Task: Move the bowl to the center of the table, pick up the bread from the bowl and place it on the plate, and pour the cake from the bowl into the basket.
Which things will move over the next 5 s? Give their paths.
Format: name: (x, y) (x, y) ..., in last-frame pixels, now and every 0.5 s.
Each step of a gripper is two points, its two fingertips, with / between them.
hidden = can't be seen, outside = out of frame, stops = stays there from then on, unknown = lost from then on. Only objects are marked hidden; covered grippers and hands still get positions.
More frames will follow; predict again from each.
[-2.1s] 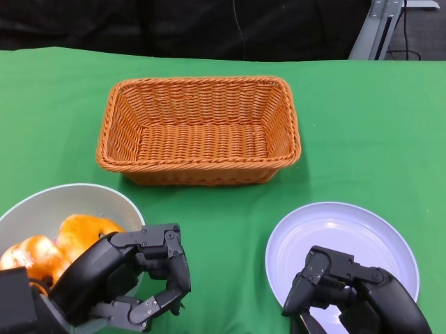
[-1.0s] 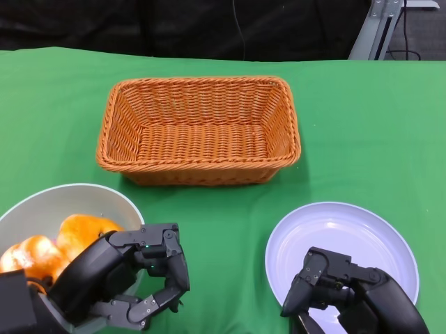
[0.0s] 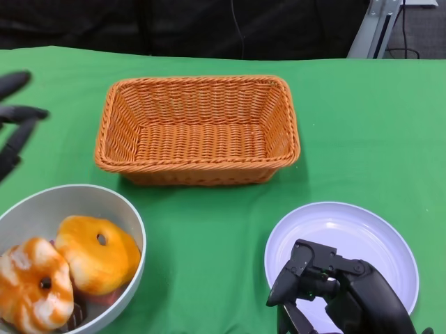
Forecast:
grey bowl: (61, 263) (61, 263) (61, 263) (61, 263) (65, 263) (73, 264) (88, 266) (97, 267) (105, 268) (123, 270) (141, 271)
smooth orange ring bread: (98, 254) (98, 254) (98, 254) (98, 254) (101, 255) (111, 256) (126, 258) (135, 259) (143, 261) (161, 265) (179, 269)
striped orange and white ring bread: (33, 285) (33, 285) (33, 285) (33, 285) (37, 286) (47, 288) (66, 291) (76, 293) (82, 293) (98, 294) (114, 296)
chocolate cake slice: (64, 312) (64, 312) (64, 312) (64, 312) (68, 313) (78, 315) (94, 319) (103, 320) (109, 322) (124, 325) (139, 327)
pink cake slice: (98, 288) (98, 288) (98, 288) (98, 288) (101, 289) (109, 290) (123, 292) (132, 293) (139, 295) (155, 300) (171, 304)
left gripper: (36, 118)/(30, 75) outside outside outside (16, 168)/(2, 161) (28, 167)/(9, 160) (41, 170)/(25, 166) (47, 172)/(33, 171) (49, 169)/(34, 173) (66, 167)/(50, 173) (83, 167)/(67, 173)
right gripper: (282, 331)/(268, 304) (278, 330)/(265, 301) (276, 330)/(262, 298) (275, 329)/(261, 298) (274, 329)/(260, 298) (274, 330)/(259, 298) (274, 329)/(259, 297) (274, 330)/(259, 298) stops

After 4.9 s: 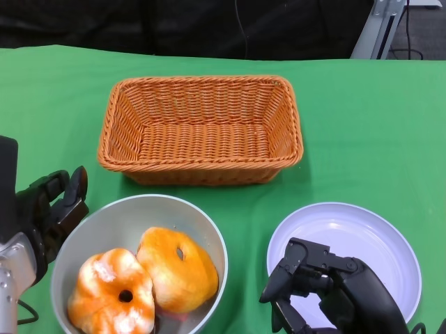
grey bowl: (139, 271) (146, 271) (153, 271) (157, 271) (165, 271) stops
smooth orange ring bread: (178, 269) (184, 270) (190, 271) (194, 271) (202, 272) stops
striped orange and white ring bread: (112, 296) (119, 296) (125, 296) (130, 296) (136, 295) stops
chocolate cake slice: (138, 327) (144, 328) (150, 328) (154, 328) (161, 328) stops
pink cake slice: (170, 304) (176, 305) (180, 305) (184, 306) (191, 307) stops
left gripper: (82, 166)/(66, 172) (88, 170)/(72, 177) (95, 170)/(78, 176) (100, 170)/(83, 177) (108, 169)/(93, 175) (115, 167)/(100, 169) (111, 163)/(95, 158) (101, 158)/(84, 138) (90, 159)/(78, 127) (81, 179)/(86, 154) (72, 196)/(86, 189)
right gripper: (275, 331)/(260, 301) (275, 332)/(259, 302) (275, 333)/(258, 303) (275, 333)/(258, 304) (275, 333)/(258, 304) (275, 333)/(257, 304) (276, 333)/(259, 305) (279, 333)/(262, 307) (284, 333)/(267, 309) (295, 333)/(280, 306) (297, 325)/(281, 292)

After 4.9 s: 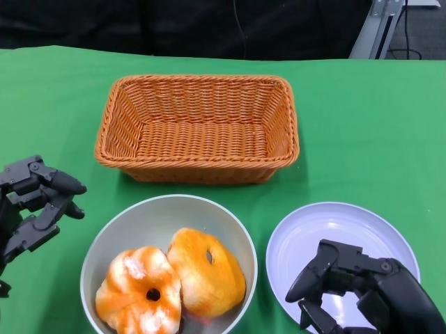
smooth orange ring bread: (206, 273) (206, 273) (206, 273) (206, 273) (206, 273) (206, 273) (202, 267) (196, 258) (192, 251) (191, 249) (185, 244)
striped orange and white ring bread: (138, 294) (138, 294) (138, 294) (138, 294) (138, 294) (138, 294) (137, 290) (136, 285) (138, 287) (139, 287) (138, 280)
pink cake slice: (194, 308) (194, 308) (194, 308) (194, 308) (194, 308) hidden hidden (193, 301) (192, 297) stops
left gripper: (71, 196)/(86, 189) (74, 195)/(89, 189) (77, 194)/(93, 188) (80, 194)/(95, 188) (81, 195)/(96, 188) (88, 194)/(102, 189) (94, 196)/(109, 190) (99, 197)/(114, 192) (100, 198)/(115, 194) (99, 201)/(114, 198) (100, 202)/(114, 198)
right gripper: (302, 328)/(286, 300) (276, 315)/(263, 263) (250, 303)/(241, 226) (229, 295)/(223, 208) (215, 305)/(207, 219) (204, 318)/(192, 232) (195, 324)/(184, 240) (188, 325)/(178, 242) (189, 307)/(181, 227) (188, 298)/(178, 218) (182, 293)/(172, 213)

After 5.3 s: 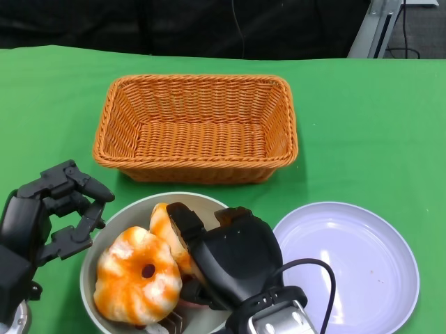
grey bowl: (169, 269) (166, 269) (165, 267) (171, 263) (176, 260) stops
smooth orange ring bread: (182, 241) (178, 241) (174, 239) (175, 232) (176, 227) (169, 213) (164, 207) (179, 205) (233, 203) (299, 223) (334, 244)
striped orange and white ring bread: (138, 276) (133, 273) (133, 272) (140, 272) (147, 274) (148, 275) (154, 274) (162, 271) stops
chocolate cake slice: (159, 324) (155, 324) (158, 321) (169, 316) (179, 312) (182, 311) stops
pink cake slice: (192, 294) (191, 294) (191, 290) (196, 282) (199, 275) (201, 271) stops
left gripper: (100, 202)/(114, 198) (100, 203)/(114, 199) (100, 203)/(114, 199) (100, 203)/(114, 199) (101, 204)/(114, 200) (100, 203)/(113, 199) (100, 202)/(113, 199) (99, 202)/(113, 199) (96, 201)/(112, 198) (93, 199)/(110, 196) (91, 198)/(107, 195)
right gripper: (178, 290)/(168, 210) (172, 282)/(161, 216) (171, 276)/(156, 219) (179, 266)/(160, 214) (185, 257)/(164, 210) (179, 243)/(161, 196) (176, 238)/(158, 189) (193, 237)/(175, 186) (251, 238)/(233, 186) (323, 258)/(301, 209) (360, 275)/(334, 234)

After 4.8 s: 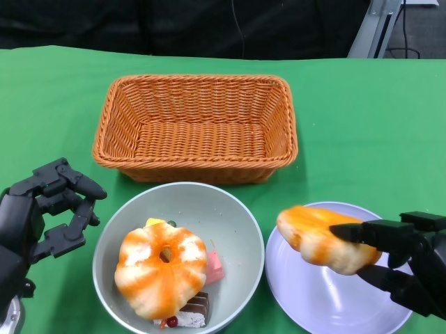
smooth orange ring bread: (329, 239) (341, 250) (315, 270) (319, 284) (323, 286) stops
striped orange and white ring bread: (162, 271) (162, 271) (162, 271) (162, 271) (162, 271) (162, 271) (162, 271) (162, 271) (159, 272) (155, 274) (149, 272)
left gripper: (91, 199)/(107, 196) (91, 198)/(107, 194) (91, 198)/(107, 194) (91, 200)/(107, 197) (91, 199)/(107, 196) (91, 200)/(107, 197) (91, 204)/(107, 200) (96, 204)/(111, 200) (103, 203)/(117, 198) (110, 202)/(121, 196) (102, 196)/(114, 190)
right gripper: (357, 271)/(330, 229) (364, 281)/(340, 241) (340, 298)/(314, 262) (347, 319)/(317, 286) (357, 329)/(326, 276) (336, 327)/(310, 256) (285, 310)/(264, 226) (229, 307)/(198, 228) (204, 315)/(165, 248) (202, 321)/(162, 266) (193, 311)/(157, 261)

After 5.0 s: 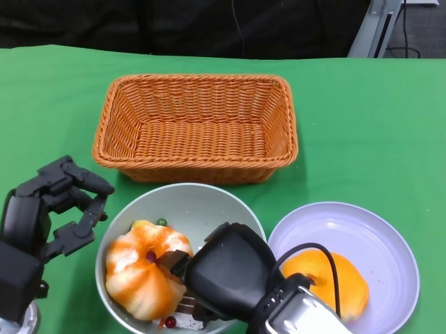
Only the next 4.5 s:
striped orange and white ring bread: (149, 272) (147, 269) (143, 264) (152, 256) (153, 259) (147, 257) stops
chocolate cake slice: (182, 311) (181, 311) (176, 307) (173, 307) (169, 314) stops
left gripper: (102, 196)/(114, 190) (101, 194)/(111, 189) (100, 194)/(109, 189) (99, 194)/(109, 188) (98, 192)/(108, 187) (98, 191)/(108, 186) (97, 190)/(108, 185) (96, 189)/(108, 183) (95, 187)/(107, 181) (94, 185)/(105, 179)
right gripper: (193, 311)/(157, 261) (180, 296)/(156, 257) (172, 285)/(152, 248) (185, 258)/(165, 228) (197, 239)/(180, 222) (202, 250)/(183, 234) (206, 272)/(172, 242) (210, 294)/(162, 250) (208, 304)/(153, 252) (195, 296)/(149, 244)

